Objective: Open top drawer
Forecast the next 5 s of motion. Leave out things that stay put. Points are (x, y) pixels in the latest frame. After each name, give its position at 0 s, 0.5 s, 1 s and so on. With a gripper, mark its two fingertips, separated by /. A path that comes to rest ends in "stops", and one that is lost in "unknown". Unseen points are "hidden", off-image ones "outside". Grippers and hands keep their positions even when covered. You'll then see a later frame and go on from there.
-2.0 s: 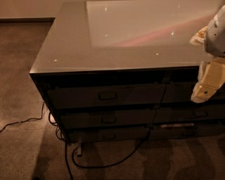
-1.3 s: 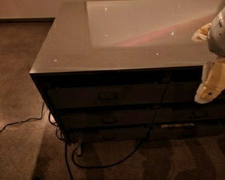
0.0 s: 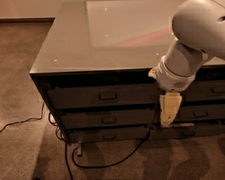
robot gripper: (149, 75)/(165, 125) (148, 79)/(162, 127) (141, 88)/(152, 133) (134, 96)/(143, 138) (130, 97)/(139, 136) (125, 96)/(133, 131) (124, 91)/(128, 121) (129, 90)/(130, 118) (137, 88)/(134, 116) (134, 84)/(128, 114) (130, 83)/(123, 113)

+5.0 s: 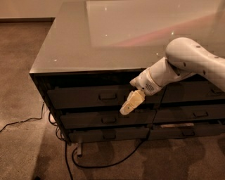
robot gripper: (130, 83)/(123, 113) (126, 83)/(116, 113) (123, 82)/(109, 111) (123, 83)/(110, 111) (124, 85)/(111, 110) (123, 84)/(110, 109) (122, 84)/(109, 108) (121, 83)/(107, 107) (120, 84)/(107, 108) (118, 87)/(109, 110) (117, 89)/(111, 107)

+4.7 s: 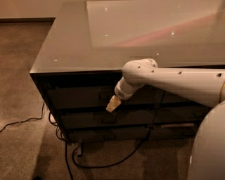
gray drawer with metal handle: (106, 96) (106, 97) (106, 97) (106, 98) (106, 99) (107, 100) (107, 100) (107, 100) (107, 101) (107, 102) (107, 104)
robot gripper: (117, 89)/(109, 111) (117, 90)/(111, 105) (116, 90)/(114, 99) (116, 91)/(116, 95) (116, 92)/(116, 96) (116, 92)/(116, 97) (116, 92)/(115, 97) (117, 92)/(114, 100) (118, 93)/(110, 111) (119, 96)/(109, 120) (120, 101)/(111, 123)

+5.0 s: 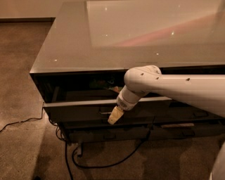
gray drawer with metal handle: (107, 104) (107, 108) (108, 110) stops
green chip bag: (107, 83) (108, 87) (108, 90) stops
robot gripper: (120, 101)/(111, 123) (121, 104)/(114, 120) (122, 106)/(115, 121) (122, 107)/(115, 123) (122, 107)/(115, 123) (122, 106)/(115, 121) (122, 104)/(113, 124) (122, 98)/(110, 124) (121, 90)/(109, 117) (120, 86)/(109, 109) (118, 90)/(113, 102)

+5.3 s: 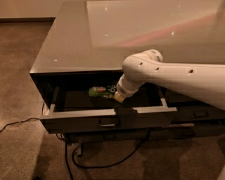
gray drawer with metal handle: (108, 110) (108, 110) (108, 111) (108, 115) (109, 117) (109, 118) (109, 118) (109, 122) (109, 124) (110, 126) (110, 128)
green chip bag: (108, 90) (108, 90) (108, 90) (109, 94) (109, 97) (110, 98) (110, 98) (110, 103) (110, 106) (110, 109) (111, 111)
robot gripper: (117, 94)/(115, 98) (112, 97)/(112, 100) (111, 102)/(111, 105) (114, 108)/(114, 111) (120, 111)/(120, 114) (124, 114)/(124, 116) (124, 116)/(124, 119) (126, 120)/(126, 123) (130, 126)/(131, 129) (134, 129)/(134, 131) (138, 132)/(137, 135)

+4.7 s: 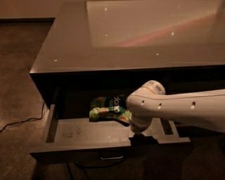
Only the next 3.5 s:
gray drawer with metal handle: (110, 126) (110, 128) (110, 131) (110, 132) (110, 132) (110, 132) (110, 134) (111, 136)
green chip bag: (110, 109) (111, 112) (111, 115) (111, 117) (111, 117) (111, 117) (112, 120) (112, 123)
robot gripper: (135, 129)/(135, 132) (139, 134)/(139, 137) (143, 138)/(142, 141) (145, 141)/(145, 144) (145, 141)/(145, 144) (145, 141)/(145, 144) (147, 137)/(141, 150) (149, 133)/(136, 156)

